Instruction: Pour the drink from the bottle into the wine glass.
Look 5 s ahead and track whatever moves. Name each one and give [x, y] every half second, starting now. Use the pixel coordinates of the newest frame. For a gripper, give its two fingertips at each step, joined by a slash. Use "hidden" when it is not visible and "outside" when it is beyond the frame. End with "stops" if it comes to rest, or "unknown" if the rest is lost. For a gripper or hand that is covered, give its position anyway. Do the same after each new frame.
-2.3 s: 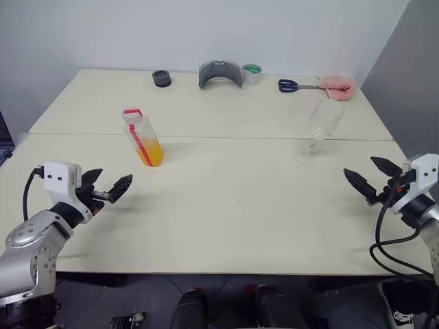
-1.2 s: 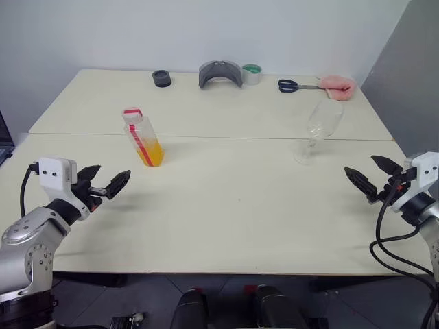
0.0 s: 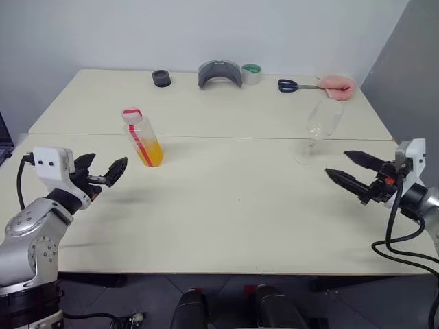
clear bottle of orange drink: [144, 139] [144, 139] [144, 139] [144, 139] [144, 139] [144, 139] [144, 139] [152, 139] [186, 135] [220, 131] [233, 134]
white bottle cap with red stripe: [132, 114] [133, 114] [133, 114] [134, 114] [134, 114] [134, 114] [134, 114] [142, 113] [179, 107] [216, 101] [231, 103]
left gripper: [95, 154]/[127, 157] [104, 141]/[135, 146] [115, 130]/[145, 136] [126, 122]/[155, 127] [127, 121]/[160, 125] [126, 116]/[159, 120] [128, 118]/[157, 120] [138, 120]/[162, 122] [178, 115]/[198, 121] [217, 111]/[234, 120] [232, 114]/[247, 125]
right gripper: [325, 169]/[344, 151] [305, 172]/[318, 151] [294, 168]/[308, 146] [286, 165]/[300, 143] [287, 164]/[301, 143] [287, 163]/[302, 142] [288, 161]/[304, 140] [283, 156]/[300, 135] [259, 135]/[280, 117] [235, 115]/[260, 98] [226, 110]/[253, 94]

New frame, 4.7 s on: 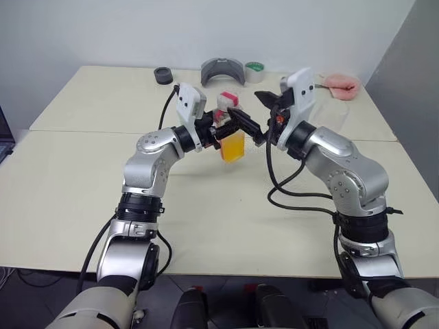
clear bottle of orange drink: [230, 132] [235, 136] [239, 141] [242, 143] [241, 143] [243, 147] [243, 153] [235, 144] [239, 140] stops
white bottle cap with red stripe: [228, 101] [233, 105] [239, 109] [242, 112] [241, 109] [241, 109] [242, 117] [233, 108] [237, 104] stops
left gripper: [228, 112]/[244, 121] [236, 116]/[249, 127] [244, 121]/[254, 133] [249, 123]/[258, 137] [250, 122]/[260, 135] [256, 125]/[264, 141] [256, 131]/[263, 147] [245, 121]/[253, 136] [248, 119]/[256, 133] stops
right gripper: [227, 108]/[254, 93] [225, 111]/[252, 95] [224, 115]/[250, 98] [227, 114]/[247, 100] [231, 111]/[243, 98] [233, 119]/[233, 97] [238, 135]/[241, 110] [245, 121]/[277, 103] [225, 111]/[258, 91] [218, 104]/[247, 86] [224, 103]/[240, 91]

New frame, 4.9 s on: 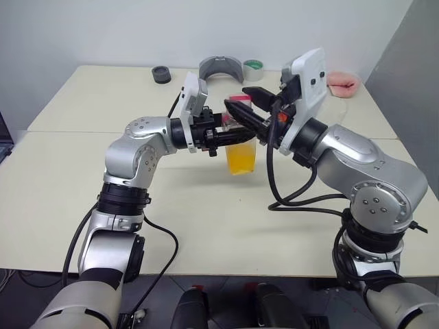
clear bottle of orange drink: [240, 140] [241, 144] [241, 148] [247, 153] [243, 145] [239, 137] [239, 138] [239, 139] [238, 140] [237, 144] [239, 145]
white bottle cap with red stripe: [239, 104] [238, 108] [238, 112] [245, 119] [240, 110] [235, 102] [235, 103] [235, 103] [235, 104] [234, 109] [236, 109]
left gripper: [248, 119]/[257, 133] [251, 123]/[259, 138] [253, 127]/[260, 143] [261, 132]/[268, 149] [254, 125]/[262, 141] [247, 118]/[256, 132] [247, 118]/[256, 133] [248, 119]/[257, 134] [250, 121]/[258, 137] [251, 125]/[258, 141] [252, 125]/[259, 142]
right gripper: [224, 100]/[242, 89] [224, 116]/[230, 96] [223, 133]/[218, 103] [232, 148]/[222, 111] [231, 134]/[241, 102] [230, 120]/[261, 94] [217, 112]/[250, 86] [221, 108]/[240, 88] [227, 107]/[235, 89] [233, 113]/[232, 92] [245, 128]/[242, 97]

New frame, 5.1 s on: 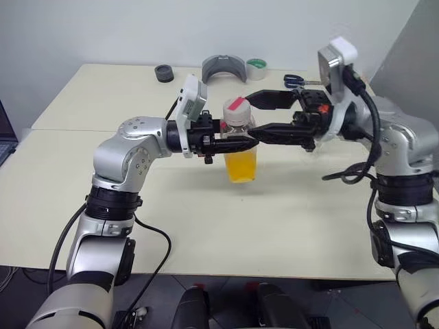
right gripper: [247, 132]/[244, 98] [236, 124]/[247, 93] [221, 115]/[246, 86] [219, 112]/[247, 85] [224, 113]/[251, 89] [231, 111]/[256, 87] [246, 108]/[272, 84] [254, 118]/[278, 95] [229, 120]/[252, 90] [226, 111]/[250, 84] [228, 110]/[252, 84]

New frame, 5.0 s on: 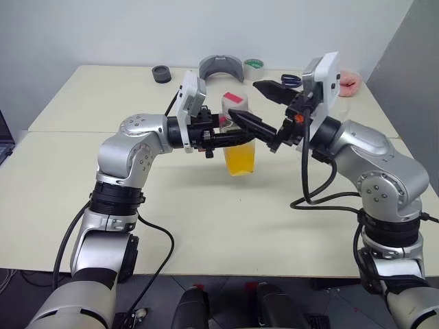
white bottle cap with red stripe: [235, 104] [235, 104] [235, 104] [234, 102] [234, 100] [234, 102] [234, 103] [234, 103] [234, 103] [242, 64] [282, 110]
right gripper: [228, 110]/[252, 84] [234, 110]/[259, 83] [237, 111]/[261, 84] [241, 108]/[266, 82] [244, 107]/[270, 82] [241, 110]/[266, 84] [239, 113]/[262, 86] [234, 113]/[253, 87] [220, 110]/[236, 88] [225, 69]/[245, 51] [269, 112]/[288, 100]

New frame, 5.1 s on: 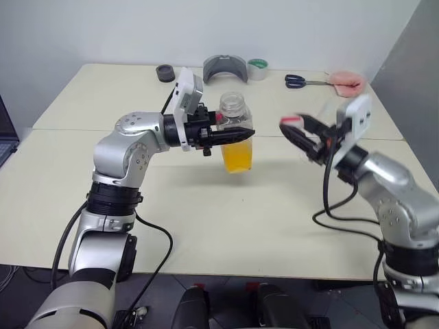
clear bottle of orange drink: [236, 136] [238, 136] [236, 134] [212, 133] [156, 133] [134, 136] [135, 137] [136, 137] [128, 139] stops
white bottle cap with red stripe: [292, 123] [309, 178] [323, 185] [329, 190] [332, 192] [333, 193] hidden hidden hidden hidden [326, 190]
left gripper: [247, 117]/[255, 132] [249, 118]/[258, 133] [247, 116]/[256, 130] [216, 114]/[229, 125] [145, 115]/[167, 119] [116, 118]/[142, 120] [117, 138]/[145, 141] [118, 173]/[147, 178] [185, 159]/[203, 182] [189, 153]/[207, 175] [193, 157]/[211, 180]
right gripper: [279, 125]/[298, 114] [292, 176]/[317, 172] [275, 170]/[298, 150] [255, 160]/[271, 129] [238, 149]/[254, 117] [232, 143]/[249, 111] [242, 152]/[261, 124] [260, 169]/[281, 149] [292, 173]/[320, 164] [299, 154]/[330, 150] [303, 147]/[332, 143]

